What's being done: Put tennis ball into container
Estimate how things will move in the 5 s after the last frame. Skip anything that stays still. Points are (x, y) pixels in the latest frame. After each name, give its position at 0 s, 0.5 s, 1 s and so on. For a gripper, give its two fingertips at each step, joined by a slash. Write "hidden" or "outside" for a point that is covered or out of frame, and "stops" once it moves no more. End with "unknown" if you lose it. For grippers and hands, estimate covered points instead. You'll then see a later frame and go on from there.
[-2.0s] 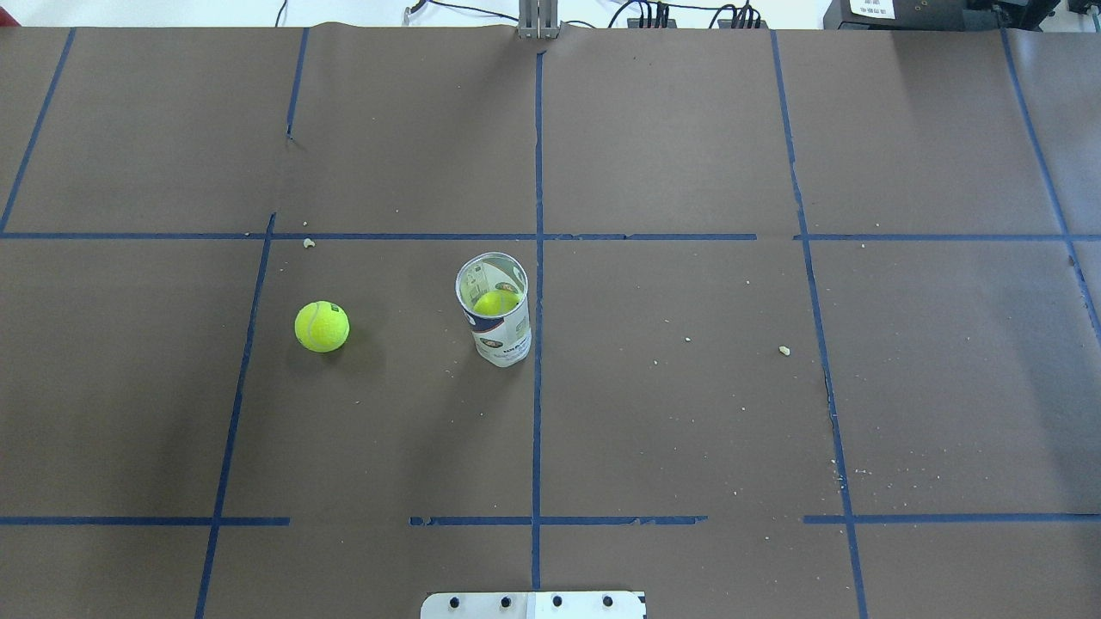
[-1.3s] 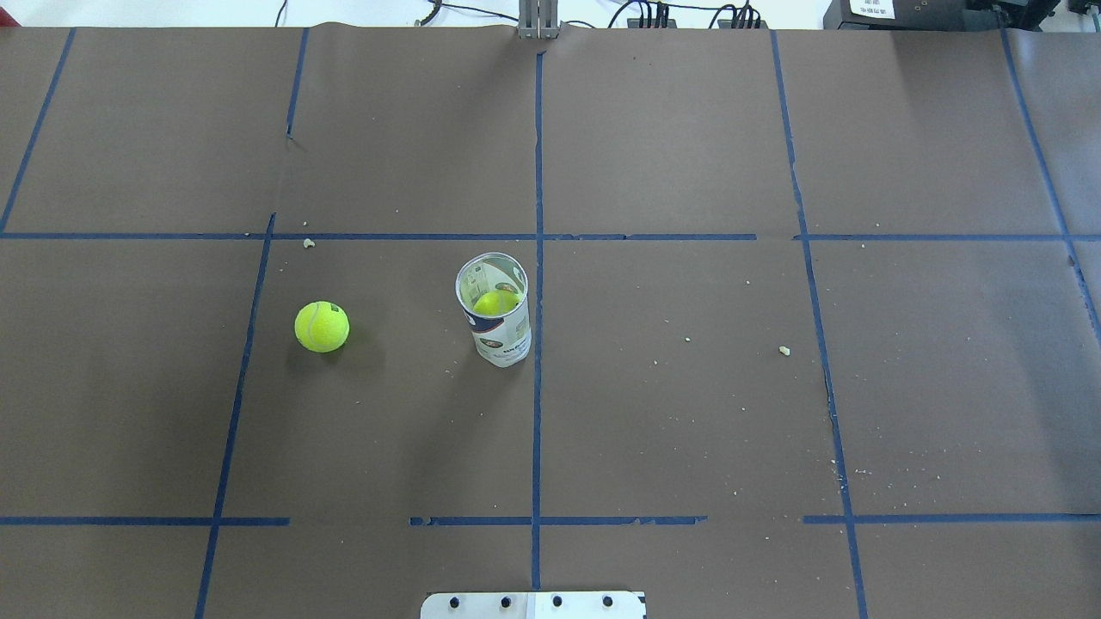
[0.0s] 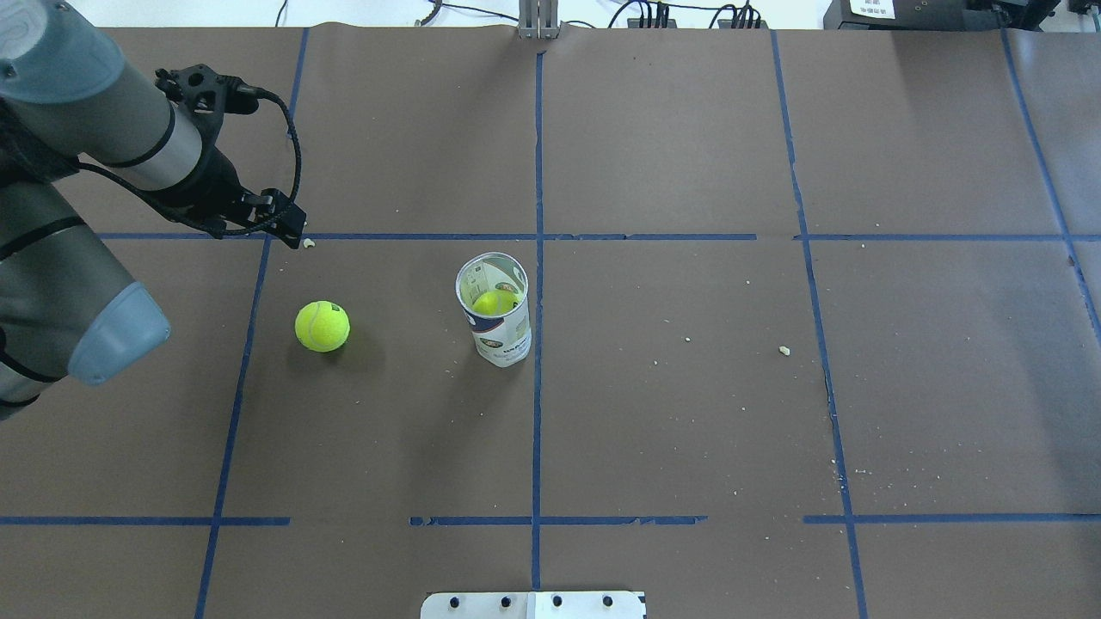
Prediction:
yellow tennis ball: (322, 327) (322, 327) (322, 327) (322, 327) (327, 321) (321, 293) (298, 244) (275, 195) (383, 223) (463, 242) (480, 247)
robot's left gripper: (225, 234)/(293, 243) (265, 290)/(331, 291) (279, 312)/(342, 313) (289, 325)/(351, 328) (307, 336)/(361, 340) (311, 319)/(347, 322) (269, 267)/(308, 268) (258, 225)/(307, 222) (369, 250)/(420, 242) (455, 274)/(505, 265) (459, 277)/(508, 268)

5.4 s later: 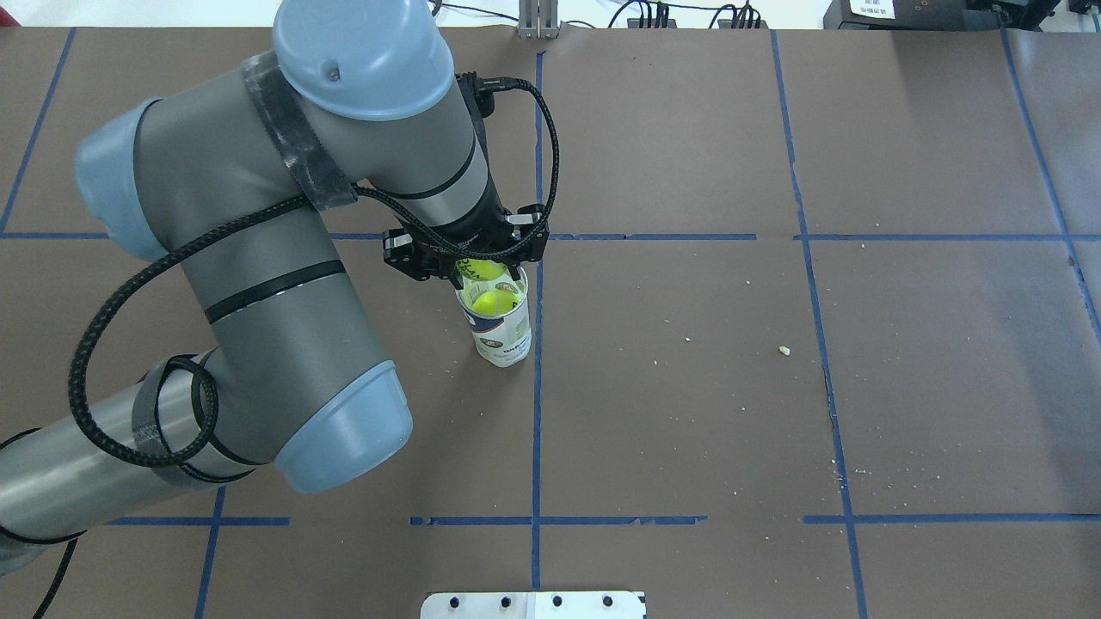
yellow tennis ball: (482, 251) (481, 291) (487, 291) stops
robot's left gripper: (460, 280)/(510, 272) (437, 281)/(519, 268) (433, 278)/(517, 267) (360, 223)/(445, 228) (145, 115)/(226, 134) outside outside outside outside outside outside

